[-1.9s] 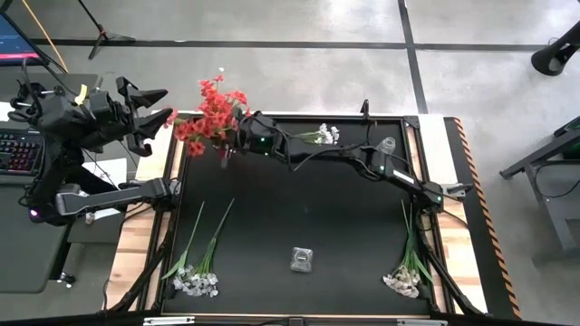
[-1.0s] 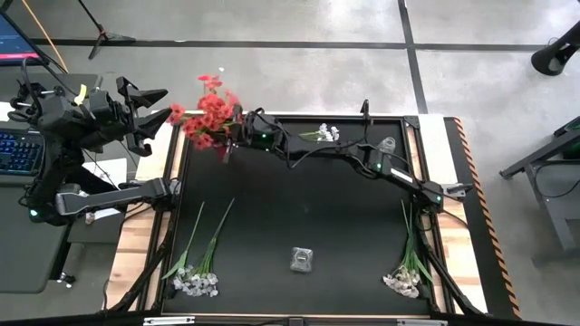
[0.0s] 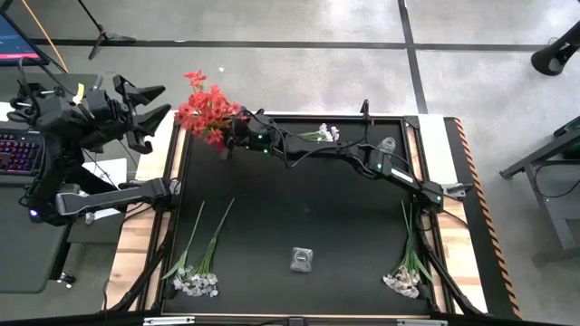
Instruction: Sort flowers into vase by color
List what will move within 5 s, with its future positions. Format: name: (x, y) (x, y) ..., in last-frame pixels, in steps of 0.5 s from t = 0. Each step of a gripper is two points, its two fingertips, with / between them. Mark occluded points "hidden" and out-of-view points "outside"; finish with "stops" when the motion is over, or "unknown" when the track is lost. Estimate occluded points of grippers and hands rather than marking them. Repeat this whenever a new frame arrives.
left gripper: (170, 105)/(165, 88) (185, 116)/(177, 106) (197, 131)/(190, 120) (215, 136)/(207, 123) (219, 132)/(212, 120) (222, 131)/(215, 119) (220, 134)/(214, 122) (220, 138)/(216, 125) (220, 141)/(218, 128) (221, 144)/(220, 130) (222, 146)/(222, 131)

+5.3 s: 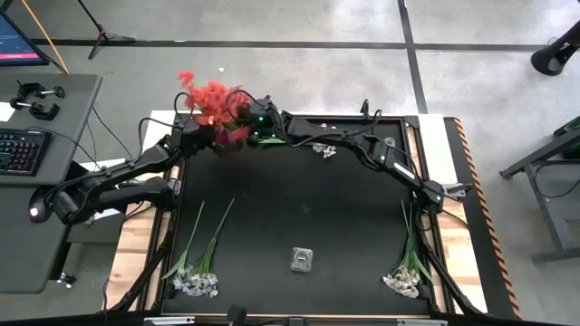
red flower bouquet: (217, 108) (215, 106) (216, 108) (216, 109) (216, 111) (218, 114) (219, 116) (220, 117) (221, 119) (219, 118) (215, 113)
red glass vase: (220, 139) (217, 136) (218, 139) (218, 140) (218, 140) (218, 140) (219, 141) (219, 142) (220, 143) (221, 145) (223, 150)

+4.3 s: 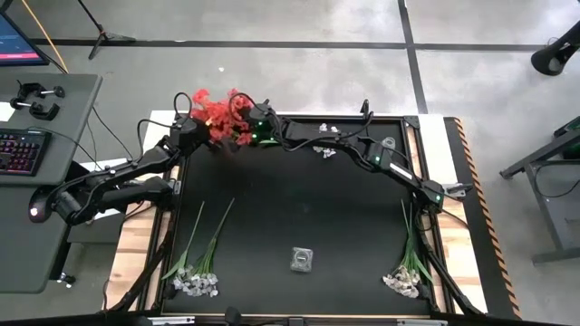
red flower bouquet: (221, 120) (217, 115) (213, 110) (215, 114) (219, 113) stops
left gripper: (218, 149)/(226, 135) (215, 144)/(222, 128) (211, 139)/(219, 121) (207, 141)/(215, 121) (203, 141)/(211, 120) (202, 141)/(209, 118) (203, 145)/(207, 121) (200, 152)/(205, 130) (192, 162)/(203, 139) (188, 167)/(202, 143) (188, 167)/(202, 143)
right gripper: (223, 133)/(225, 128) (221, 133)/(223, 127) (219, 132)/(221, 126) (224, 134)/(225, 122) (233, 135)/(231, 117) (248, 134)/(243, 117) (272, 130)/(264, 112) (283, 131)/(275, 111) (274, 139)/(267, 125) (274, 141)/(265, 130) (274, 142)/(266, 132)

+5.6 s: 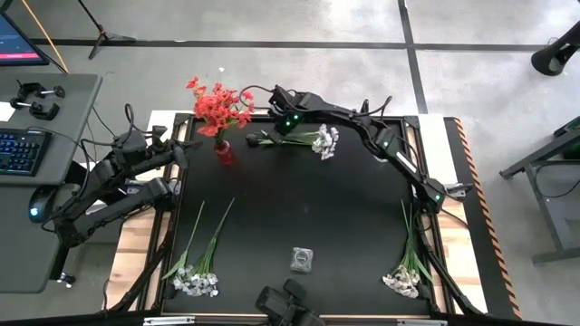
left gripper: (188, 167)/(202, 143) (188, 167)/(202, 143) (188, 167)/(202, 143) (188, 167)/(202, 143) (188, 165)/(201, 142) (188, 163)/(200, 140) (188, 163)/(199, 139) (188, 164)/(199, 140) (186, 175)/(199, 152) (192, 179)/(201, 167) (225, 193)/(233, 188)
right gripper: (270, 141)/(264, 132) (274, 141)/(266, 132) (263, 143)/(259, 133) (261, 145)/(258, 135) (290, 154)/(290, 140) (339, 167)/(342, 148) (358, 186)/(362, 164) (370, 187)/(375, 166) (357, 180)/(364, 156) (342, 178)/(353, 156) (333, 185)/(342, 165)

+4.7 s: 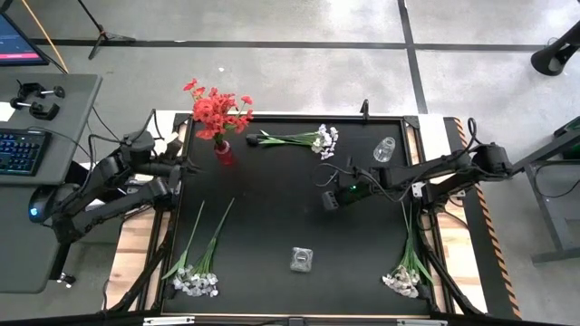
white flower bouquet: (202, 266) (202, 266) (202, 266) (202, 266) (202, 266) (202, 266) (202, 266) (207, 266) (214, 266) (223, 267) (261, 238)
left gripper: (197, 177)/(203, 169) (245, 205)/(254, 200) (205, 261)/(218, 268) (188, 256)/(210, 260) (186, 257)/(208, 259) (193, 255)/(215, 254) (200, 251)/(215, 252) (204, 249)/(214, 250) (206, 248)/(213, 248) (209, 248)/(215, 246) (238, 235)/(242, 231)
right gripper: (338, 178)/(351, 158) (329, 189)/(336, 170) (321, 198)/(325, 177) (323, 174)/(324, 160) (306, 201)/(319, 192) (306, 207)/(313, 201) (304, 207)/(308, 202) (304, 205)/(307, 201) (304, 204)/(307, 200) (304, 203)/(307, 199) (306, 192)/(307, 187)

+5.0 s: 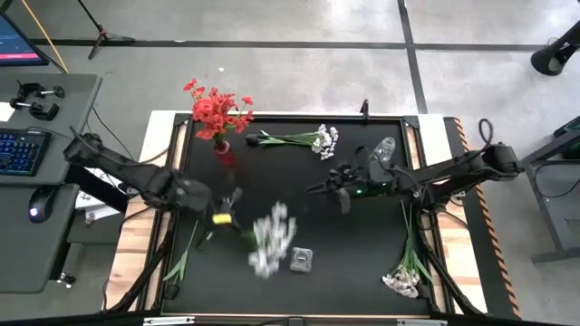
white flower bouquet: (261, 238) (279, 187) (294, 195) (306, 203) (306, 209) (297, 221) (292, 234) (291, 231) stops
left gripper: (238, 235)/(242, 231) (279, 217)/(281, 212) (293, 225)/(294, 220) (304, 233)/(305, 228) (304, 239)/(306, 233) (301, 245)/(304, 238) (291, 245)/(295, 235) (273, 234)/(277, 222) (254, 222)/(258, 208) stops
right gripper: (306, 192)/(307, 187) (325, 175)/(324, 168) (325, 177)/(324, 170) (326, 179)/(324, 172) (327, 179)/(325, 172) (328, 179)/(326, 171) (336, 183)/(333, 174) (351, 194)/(347, 182) (366, 205)/(361, 191) (411, 239)/(395, 235) (420, 249)/(401, 247)

